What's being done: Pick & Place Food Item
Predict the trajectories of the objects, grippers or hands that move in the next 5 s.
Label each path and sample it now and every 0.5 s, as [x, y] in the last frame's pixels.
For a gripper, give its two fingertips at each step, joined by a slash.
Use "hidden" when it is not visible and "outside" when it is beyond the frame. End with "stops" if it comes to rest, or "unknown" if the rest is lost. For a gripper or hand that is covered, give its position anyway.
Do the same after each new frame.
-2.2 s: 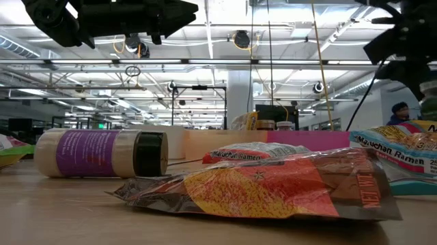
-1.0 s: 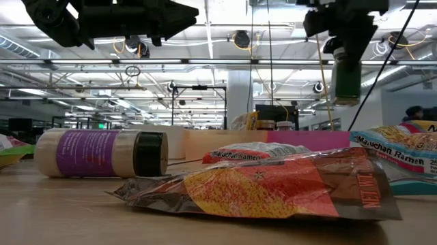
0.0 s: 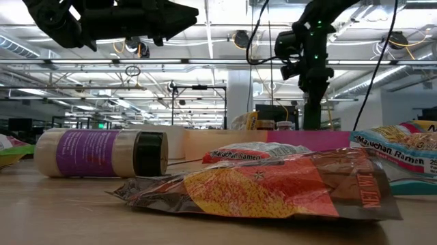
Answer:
green spice jar: [312, 119] [305, 120] [304, 126] [303, 132] [302, 136] [300, 136] [299, 138] stops
robot's right gripper: [313, 110]/[311, 110] [307, 111]/[307, 112] [305, 124]/[304, 124] [303, 129]/[303, 129] [305, 135]/[304, 135] [302, 135]/[301, 135] [301, 138]/[300, 137] [299, 139]/[298, 138] [299, 121]/[299, 119] [288, 76]/[292, 85] [304, 25]/[288, 49]

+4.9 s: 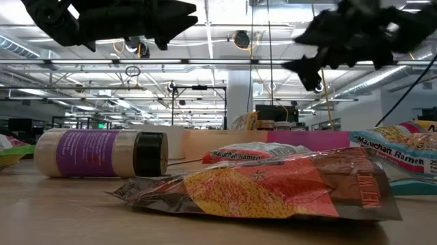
robot's left gripper: [198, 19]/[196, 9] [196, 4]/outside [184, 18]/outside [160, 61]/[154, 44] [112, 63]/[109, 44] [85, 32]/[83, 12] outside outside outside outside outside
robot's right gripper: [292, 39]/[281, 62] outside/[296, 21] [275, 25]/[262, 44] [250, 21]/[242, 32] [252, 36]/[243, 40] [242, 15]/[238, 13] [242, 12]/[240, 13] [241, 21]/[236, 24] stops

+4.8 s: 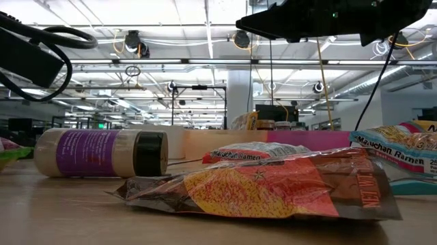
green and yellow ramen packet: [5, 154] [2, 148] [3, 131] [19, 116] [45, 97] [100, 72] [161, 64] [203, 65] [208, 65] [213, 65] [212, 66]
robot's left gripper: outside outside outside outside [41, 43]/[41, 43] [94, 26]/[94, 26] [154, 21]/[154, 21] [190, 24]/[190, 24] [200, 24]/[200, 24] [209, 20]/[209, 20] [209, 21]/[209, 21]
robot's right gripper: [240, 21]/[236, 24] [240, 21]/[236, 24] [240, 21]/[236, 24] [247, 34]/[238, 33] [244, 23]/[232, 25] [241, 23]/[229, 30] [237, 1]/[226, 16] [221, 11]/[214, 24] [213, 12]/[208, 27] [211, 33]/[210, 41] [210, 35]/[210, 35]

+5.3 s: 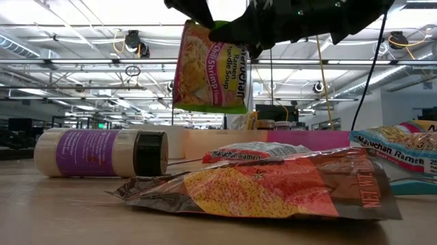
green and yellow ramen packet: [212, 67] [210, 65] [223, 65] [217, 63] [212, 80] [214, 111] [217, 120] [216, 128] [216, 132] stops
robot's left gripper: [212, 29]/[212, 28] [213, 14]/[216, 8] outside outside [156, 16]/[158, 5] [157, 2]/outside stops
robot's right gripper: [210, 35]/[210, 35] [211, 37]/[211, 37] [221, 38]/[221, 38] [225, 39]/[225, 39] [206, 57]/[206, 57] [210, 88]/[210, 88] [213, 106]/[213, 106] [213, 115]/[213, 115] [216, 118]/[216, 118] stops

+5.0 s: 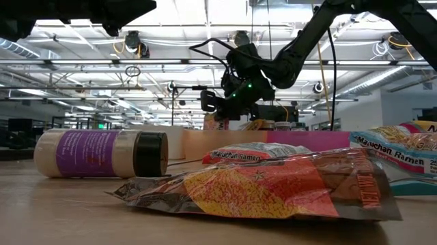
robot's left gripper: [157, 2]/outside [157, 2]/outside [157, 2]/outside [157, 3]/outside [158, 4]/outside [153, 9]/outside [153, 22]/[156, 11] [158, 37]/[160, 26] [179, 96]/[187, 91] [184, 124]/[196, 121] [195, 149]/[208, 150]
robot's right gripper: [216, 118]/[217, 118] [214, 117]/[220, 119] [219, 120]/[226, 120] [224, 112]/[231, 111] [228, 88]/[234, 87] [212, 57]/[219, 59] [213, 56]/[212, 67] [248, 85]/[236, 92] [248, 89]/[239, 91] [267, 101]/[263, 101] [269, 93]/[267, 94]

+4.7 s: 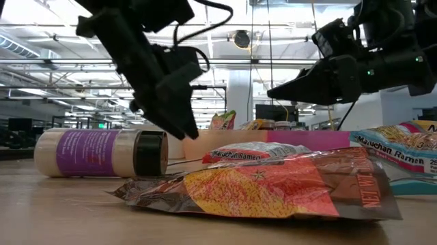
metal spoon with teal handle: [182, 163] [182, 163] [182, 163] [179, 160] [172, 108] [178, 37] [204, 17] [235, 26] [266, 35] [247, 15] [231, 0]
robot's left gripper: [186, 137]/[199, 136] [196, 159]/[209, 163] [184, 159]/[196, 164] [188, 162]/[188, 162] [169, 121]/[169, 122] [170, 30]/[170, 30] [220, 20]/[220, 19] [239, 36]/[239, 36] [268, 37]/[268, 36] [264, 33]/[264, 33] outside
robot's right gripper: [270, 95]/[268, 96] [270, 96]/[268, 96] [270, 96]/[268, 96] [269, 96]/[268, 96] [269, 98]/[268, 96] [273, 93]/[269, 85] [273, 79]/[276, 66] [279, 83]/[283, 64] [282, 83]/[286, 60] [277, 68]/[284, 48] [283, 71]/[288, 57]

